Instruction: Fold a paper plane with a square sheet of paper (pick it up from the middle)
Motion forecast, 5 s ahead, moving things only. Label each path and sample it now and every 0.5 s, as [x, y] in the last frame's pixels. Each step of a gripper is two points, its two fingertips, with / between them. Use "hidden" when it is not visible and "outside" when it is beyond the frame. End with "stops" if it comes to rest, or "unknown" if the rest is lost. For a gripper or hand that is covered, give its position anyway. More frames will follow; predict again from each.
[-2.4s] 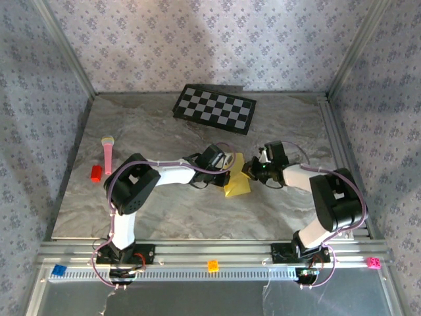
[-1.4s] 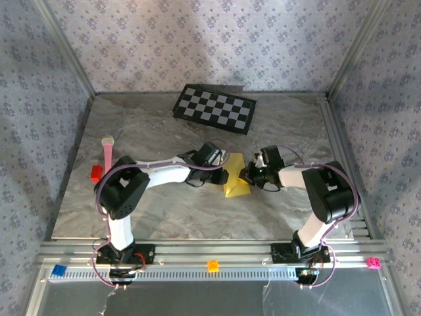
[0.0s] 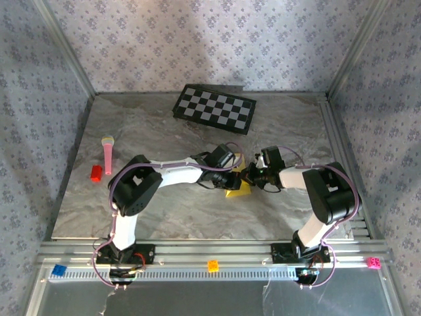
robot's left gripper: [239, 188]/[239, 188] [237, 190]/[237, 190] [235, 192]/[235, 192] [230, 194]/[230, 194] [224, 198]/[224, 198] [228, 182]/[229, 182] [231, 188]/[232, 188] stops

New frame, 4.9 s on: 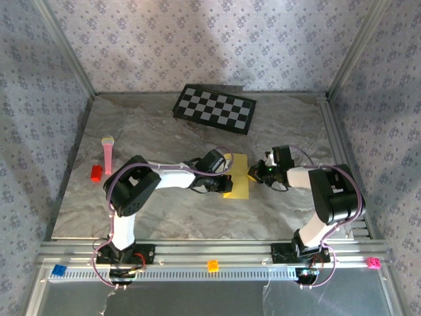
robot's left gripper: [231, 190]/[231, 190] [231, 190]/[231, 190] [232, 188]/[233, 188] [234, 191]/[235, 191] [228, 196]/[229, 196] [224, 194]/[224, 194] [231, 175]/[231, 175] [230, 183]/[231, 183] [228, 187]/[229, 187] stops
robot's right gripper: [247, 174]/[247, 174] [239, 180]/[239, 180] [240, 179]/[240, 179] [240, 179]/[240, 179] [240, 179]/[240, 179] [240, 179]/[240, 179] [240, 179]/[240, 179] [243, 179]/[246, 181] [245, 191]/[251, 195] [242, 196]/[249, 200] [236, 187]/[245, 193]

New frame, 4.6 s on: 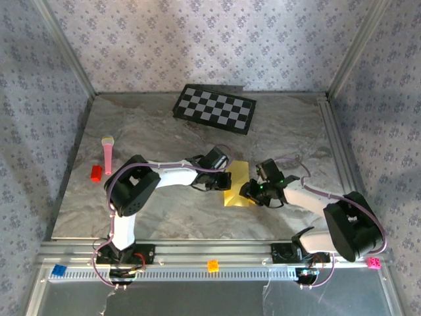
yellow sheet of paper: [237, 184] [236, 183] [235, 183] [235, 183] [235, 183] [235, 183] [236, 181] [244, 171] [258, 168] [240, 174] [230, 177]
robot's left gripper: [228, 187]/[229, 187] [228, 187]/[229, 187] [228, 187]/[229, 187] [228, 187]/[229, 187] [228, 187]/[228, 187] [228, 187]/[228, 187] [224, 183]/[227, 183] [207, 172]/[211, 171] [178, 166]/[188, 164] [165, 165]/[176, 161] [168, 170]/[180, 166]
robot's right gripper: [241, 195]/[248, 199] [236, 185]/[245, 191] [237, 181]/[245, 186] [238, 179]/[243, 183] [239, 181]/[242, 183] [241, 180]/[243, 181] [242, 179]/[242, 179] [246, 165]/[246, 165] [265, 162]/[265, 162] [232, 175]/[232, 175] [212, 178]/[221, 176]

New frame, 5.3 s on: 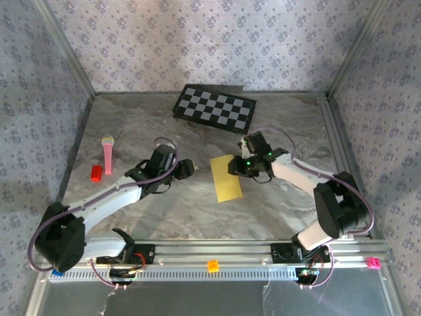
robot's left gripper: [180, 169]/[191, 166] [199, 175]/[208, 172] [205, 179]/[213, 176] [211, 183]/[217, 181] [212, 183]/[217, 181] [214, 184]/[218, 182] [215, 184]/[216, 183] [216, 181]/[216, 181] stops
robot's right gripper: [229, 171]/[234, 172] [237, 181]/[237, 181] [236, 187]/[236, 187] [236, 187]/[236, 187] [236, 187]/[236, 187] [236, 187]/[236, 187] [236, 187]/[236, 187] [236, 179]/[243, 184] [229, 191]/[239, 185] [222, 200]/[229, 188] [218, 197]/[225, 186]

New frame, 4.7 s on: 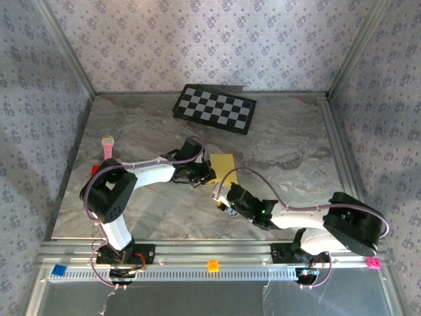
robot's left gripper: [215, 179]/[215, 179] [215, 179]/[215, 179] [215, 179]/[215, 179] [210, 173]/[215, 170] [204, 164]/[208, 161] [216, 162]/[219, 161] [217, 167]/[219, 167] stops
robot's right gripper: [220, 200]/[228, 188] [219, 195]/[225, 186] [222, 192]/[224, 189] [224, 189]/[224, 189] [217, 190]/[217, 190] [216, 192]/[216, 192] [219, 191]/[219, 191] [226, 188]/[226, 188] [230, 185]/[230, 185] stops

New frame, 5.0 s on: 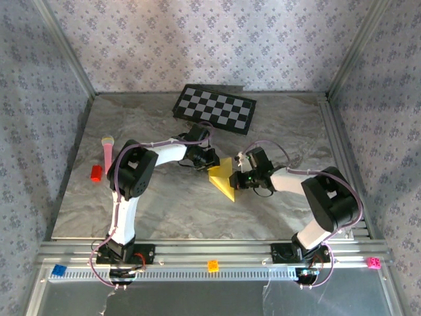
robot's left gripper: [217, 167]/[219, 167] [217, 167]/[219, 167] [217, 167]/[219, 167] [215, 166]/[220, 164] [221, 175]/[221, 175] [221, 176]/[222, 176] [220, 179]/[220, 179] [218, 182]/[218, 182] stops
robot's right gripper: [229, 182]/[230, 182] [230, 183]/[230, 183] [230, 184]/[230, 184] [230, 184]/[230, 184] [229, 184]/[230, 184] [229, 184]/[230, 184] [229, 184]/[229, 184] [229, 184]/[229, 184] [230, 176]/[238, 176] [222, 189]/[222, 189] [222, 191]/[222, 191]

